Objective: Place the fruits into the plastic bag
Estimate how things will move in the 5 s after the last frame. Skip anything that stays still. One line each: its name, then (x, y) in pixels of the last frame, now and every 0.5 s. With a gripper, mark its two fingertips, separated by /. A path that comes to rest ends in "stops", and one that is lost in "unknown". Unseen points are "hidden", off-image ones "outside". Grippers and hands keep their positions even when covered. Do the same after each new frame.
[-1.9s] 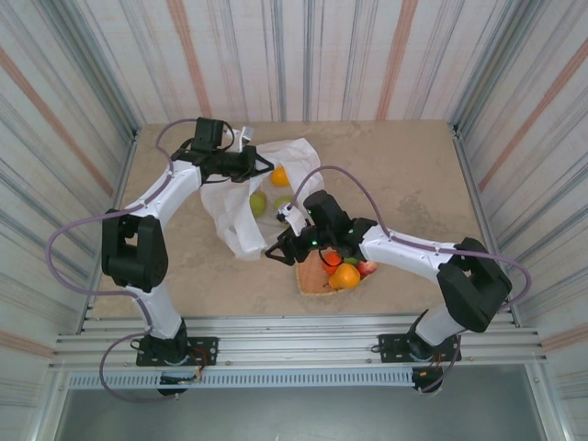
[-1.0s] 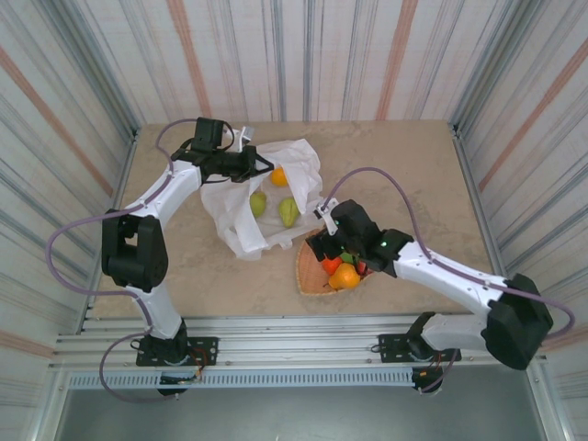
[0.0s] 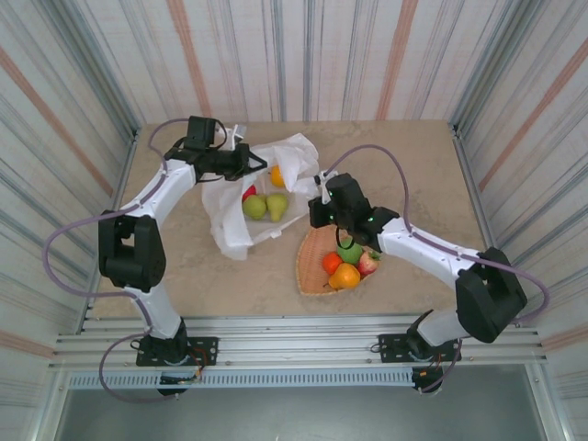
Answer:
red apple with pale top: (367, 264) (367, 264) (367, 264) (367, 264) (367, 264) (367, 264) (367, 264) (364, 263) (352, 255) stops
green lime: (349, 251) (349, 251) (349, 251) (349, 251) (349, 251) (349, 251) (349, 251) (346, 248) (333, 240) stops
robot's left gripper: (266, 165)/(266, 165) (253, 153)/(253, 153) (271, 161)/(271, 161) stops
robot's right gripper: (310, 204)/(311, 204) (310, 191)/(311, 191) (314, 204)/(321, 202) (318, 218)/(345, 210) (348, 237)/(380, 235) (359, 257)/(389, 261) (356, 260)/(381, 264) (356, 258)/(378, 262) (357, 259)/(379, 263) (351, 255)/(373, 257) (345, 250)/(366, 252)

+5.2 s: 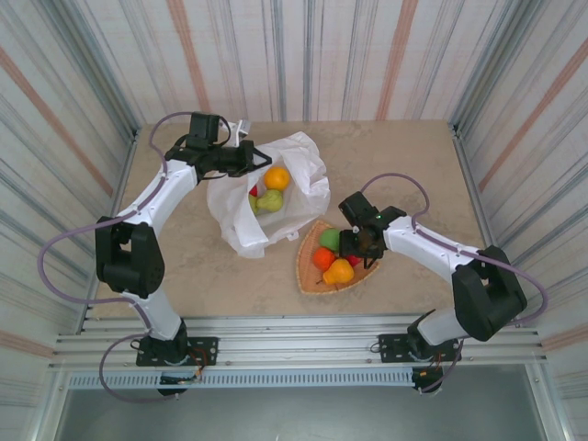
red apple with pale top: (351, 255) (352, 255) (359, 245) (299, 223) hidden hidden hidden (292, 198) stops
robot's right gripper: (344, 250)/(365, 251) (346, 250)/(363, 251) (354, 240)/(372, 240) (293, 223)/(309, 214) (279, 206)/(294, 198) (284, 197)/(298, 191) (281, 196)/(302, 187) (277, 211)/(295, 200) (276, 226)/(291, 212) (299, 252)/(314, 235) (324, 268)/(352, 257)

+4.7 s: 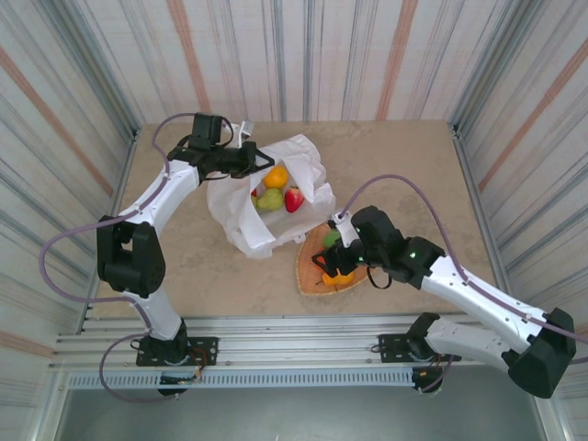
yellow-orange pear: (338, 273) (337, 273) (336, 273) (337, 271) (316, 239) (292, 216) (273, 199) (263, 190) (264, 190) (265, 199) (265, 208)
robot's right gripper: (315, 259)/(336, 244) (325, 272)/(351, 263) (329, 278)/(350, 272) (333, 276)/(350, 271) (314, 247)/(331, 238) (286, 223)/(303, 213) (270, 210)/(288, 202) (258, 195)/(278, 191) (254, 197)/(279, 191) (258, 198)/(284, 191) (264, 217)/(287, 207)

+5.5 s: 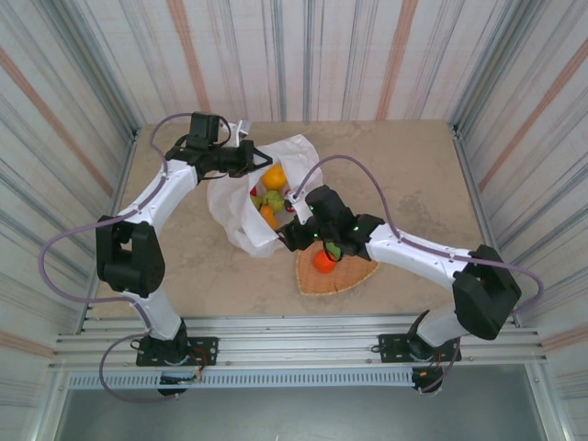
green lime: (337, 244) (337, 244) hidden hidden hidden hidden hidden (324, 206) (286, 207) (272, 204) (263, 199)
robot's right gripper: (277, 234)/(295, 220) (298, 253)/(315, 235) (326, 244)/(355, 239) (325, 242)/(354, 248) (322, 241)/(348, 248) (324, 239)/(345, 245) (345, 217)/(366, 224) (311, 209)/(333, 204) (274, 217)/(293, 207) (269, 215)/(288, 206) (250, 201)/(269, 198)

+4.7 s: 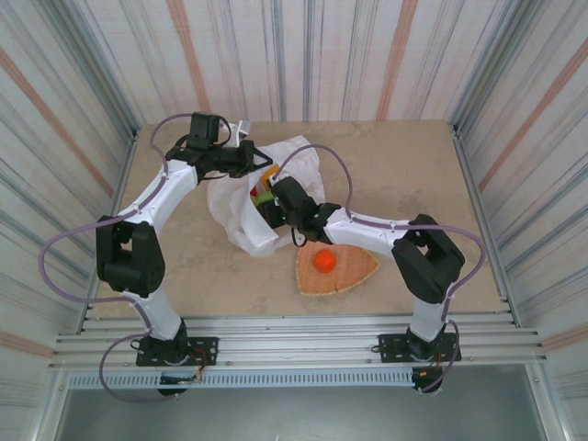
green lime: (266, 201) (261, 198) (253, 211) (247, 221) stops
robot's right gripper: (260, 208)/(279, 202) (245, 203)/(265, 200) (240, 202)/(264, 199) (251, 207)/(273, 203) (268, 218)/(289, 207) (285, 247)/(302, 227) (315, 270)/(339, 251) (314, 265)/(341, 252) (316, 269)/(338, 260) (317, 266)/(333, 259) (322, 247)/(337, 240)

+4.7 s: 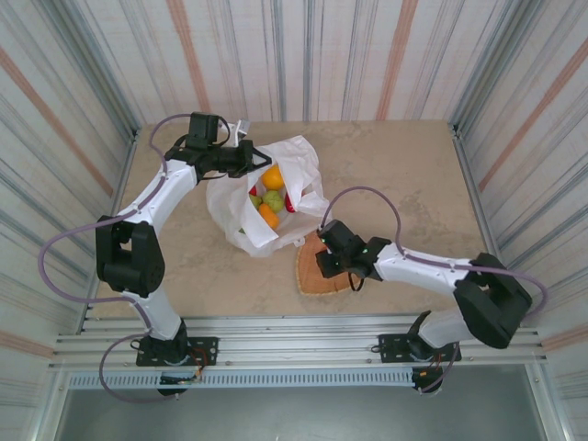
red-orange tangerine: hidden (323, 229) (295, 224) (276, 211) (263, 199) (260, 194) (261, 191) stops
robot's right gripper: (319, 262)/(335, 256) (320, 241)/(335, 234) (286, 230)/(300, 222) (271, 224)/(285, 216) (256, 207)/(270, 201) (249, 202)/(270, 194) (251, 200)/(274, 192) (258, 206)/(282, 197) (273, 226)/(293, 213) (288, 238)/(307, 221) (300, 213)/(325, 194)

